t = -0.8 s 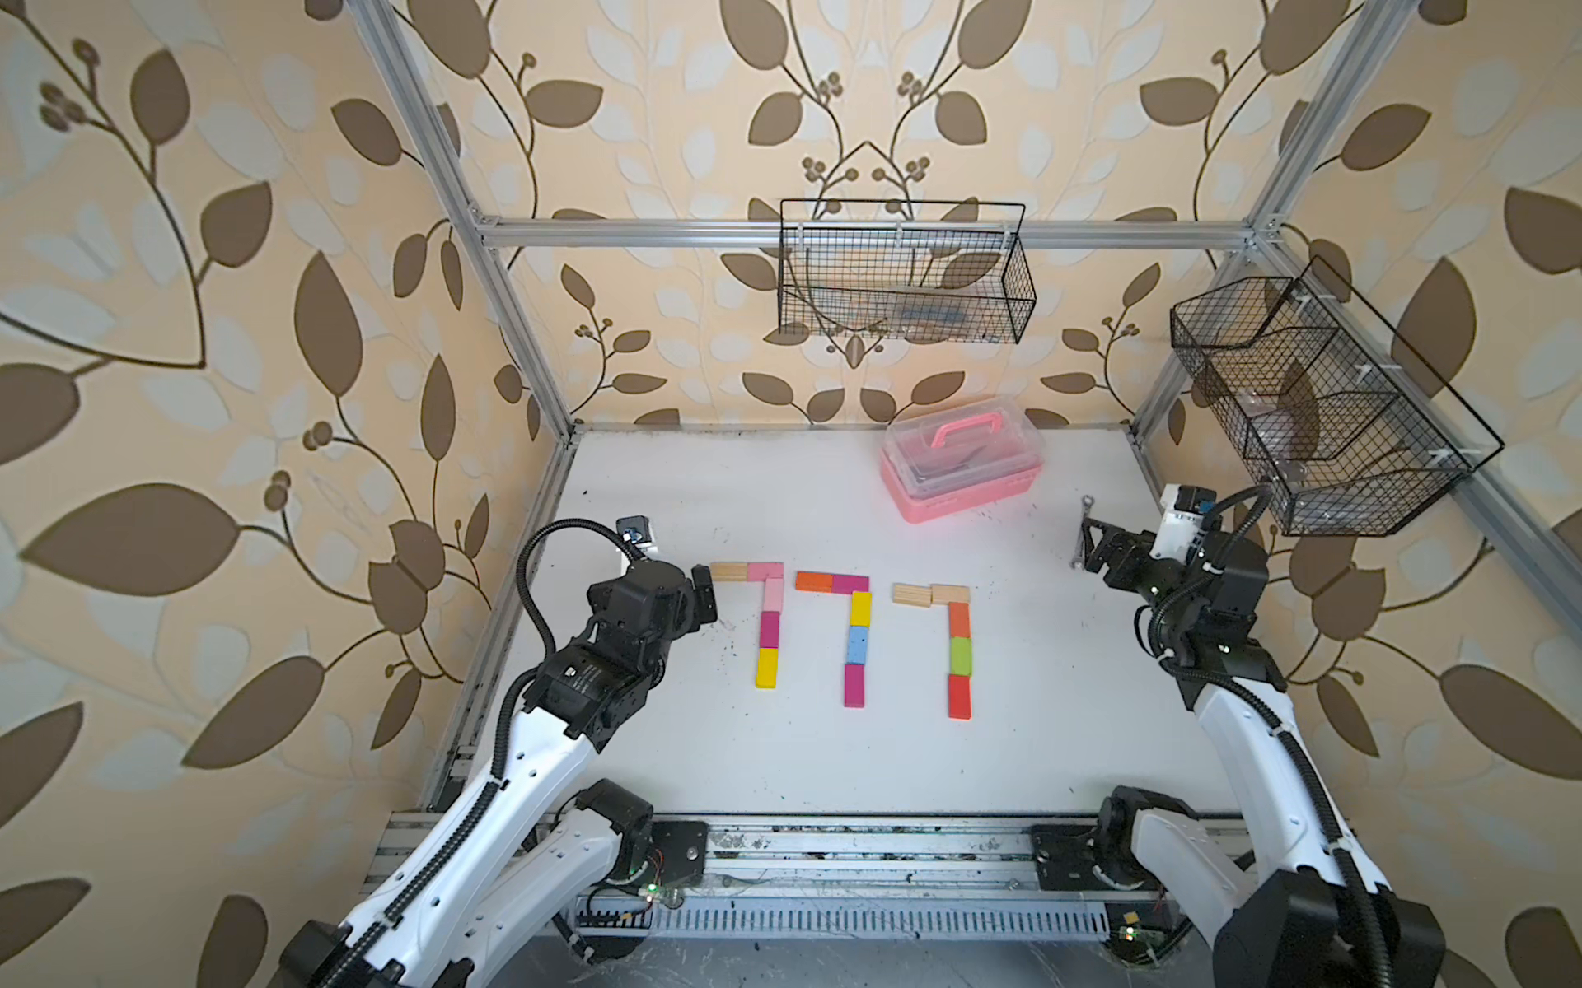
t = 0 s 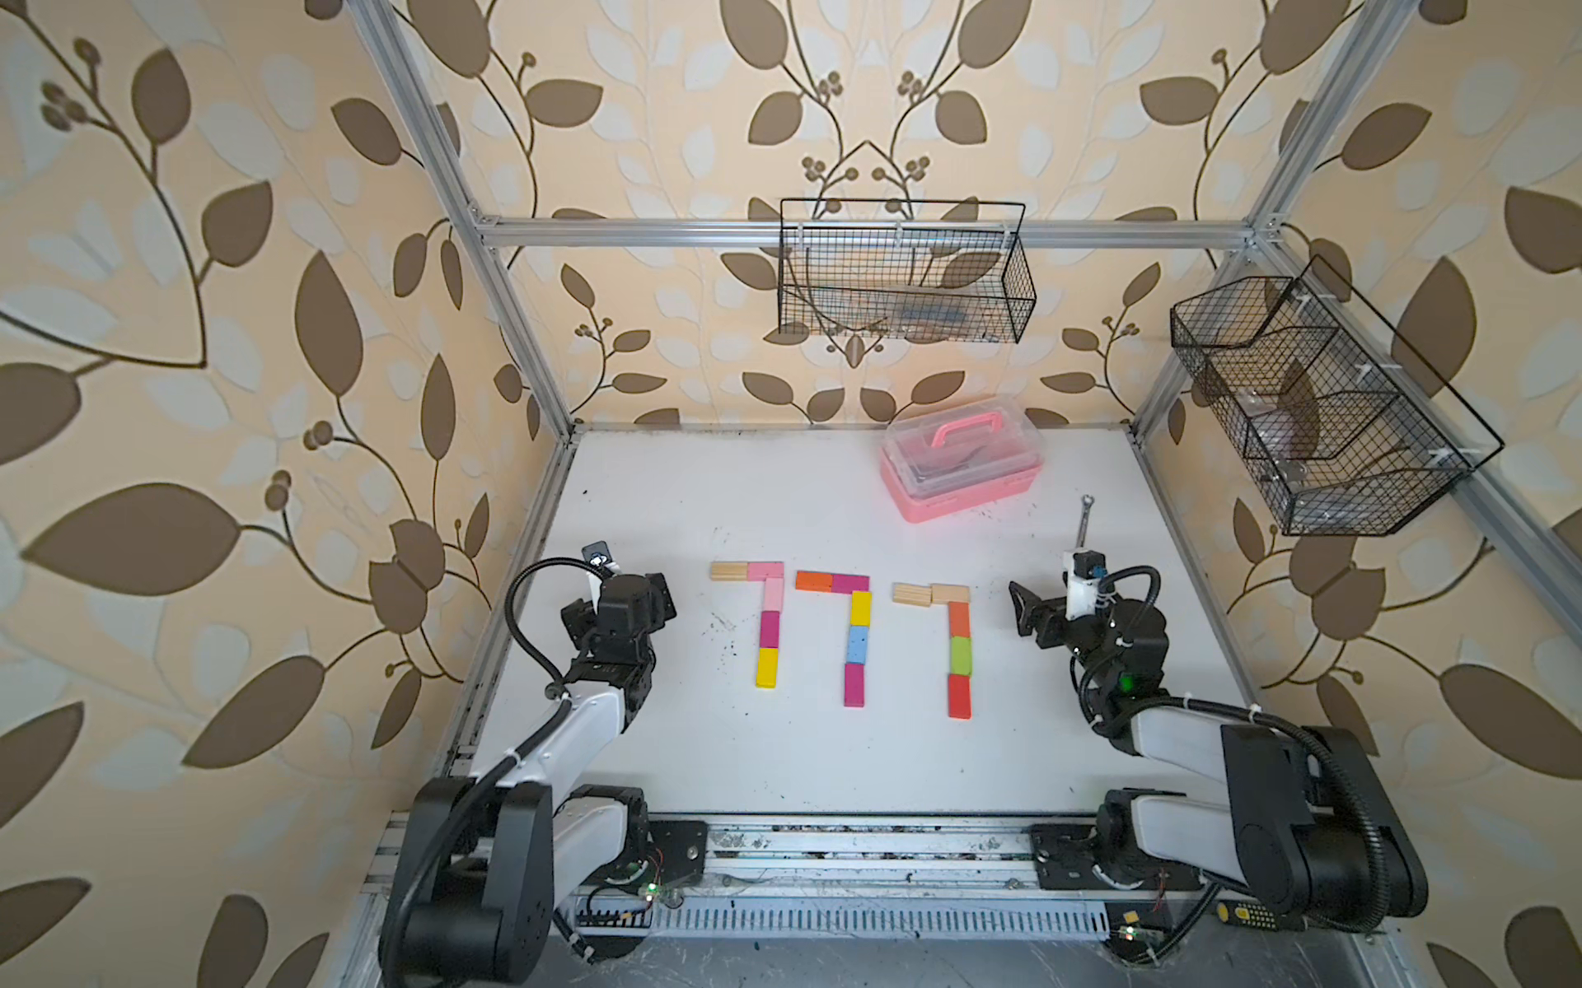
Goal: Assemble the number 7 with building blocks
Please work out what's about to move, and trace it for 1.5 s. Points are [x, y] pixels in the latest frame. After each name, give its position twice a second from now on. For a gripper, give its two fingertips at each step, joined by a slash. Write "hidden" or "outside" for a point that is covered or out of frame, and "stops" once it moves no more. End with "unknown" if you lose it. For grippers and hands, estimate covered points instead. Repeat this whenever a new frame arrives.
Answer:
robot's left gripper: [583, 602]/[646, 580] [622, 590]/[681, 580] [612, 582]/[672, 569] [612, 582]/[672, 569]

